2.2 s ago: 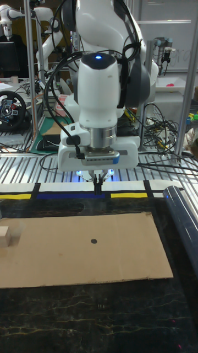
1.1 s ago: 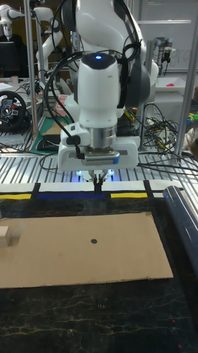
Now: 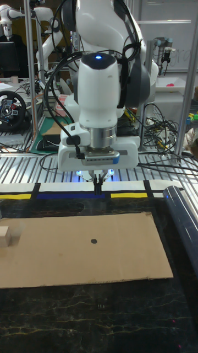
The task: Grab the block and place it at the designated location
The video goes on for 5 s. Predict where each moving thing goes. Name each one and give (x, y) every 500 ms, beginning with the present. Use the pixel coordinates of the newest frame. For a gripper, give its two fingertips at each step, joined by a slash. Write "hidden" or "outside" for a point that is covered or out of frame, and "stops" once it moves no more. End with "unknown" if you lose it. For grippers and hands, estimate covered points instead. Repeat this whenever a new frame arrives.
robot gripper: (96, 195)/(100, 195) (96, 195)/(100, 195) (96, 195)/(100, 195) (96, 195)/(100, 195) (96, 195)/(100, 195) (96, 195)/(100, 195) (96, 195)/(100, 195) (96, 198)/(99, 198) (95, 202)/(99, 202) (95, 205)/(99, 205) (93, 208)/(97, 207)

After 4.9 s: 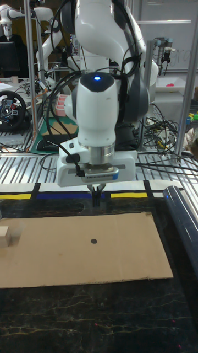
robot gripper: (95, 207)/(98, 206) (88, 211)/(91, 211) (80, 216)/(84, 216) (73, 221)/(77, 221) (70, 228)/(73, 227) (66, 234)/(69, 234) (60, 235)/(64, 234) (52, 230)/(56, 230) (47, 228)/(51, 228) (44, 229)/(48, 228) (41, 229)/(45, 229)

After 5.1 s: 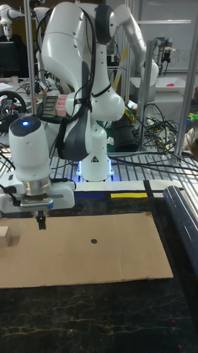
robot gripper: (41, 229)/(44, 229) (40, 229)/(44, 229) (39, 229)/(42, 229) (35, 230)/(38, 230) (31, 232)/(34, 232) (28, 233)/(31, 233) (16, 228)/(20, 228) (5, 223)/(8, 223) (3, 224)/(6, 224) (4, 227)/(7, 226) (4, 229)/(8, 228)

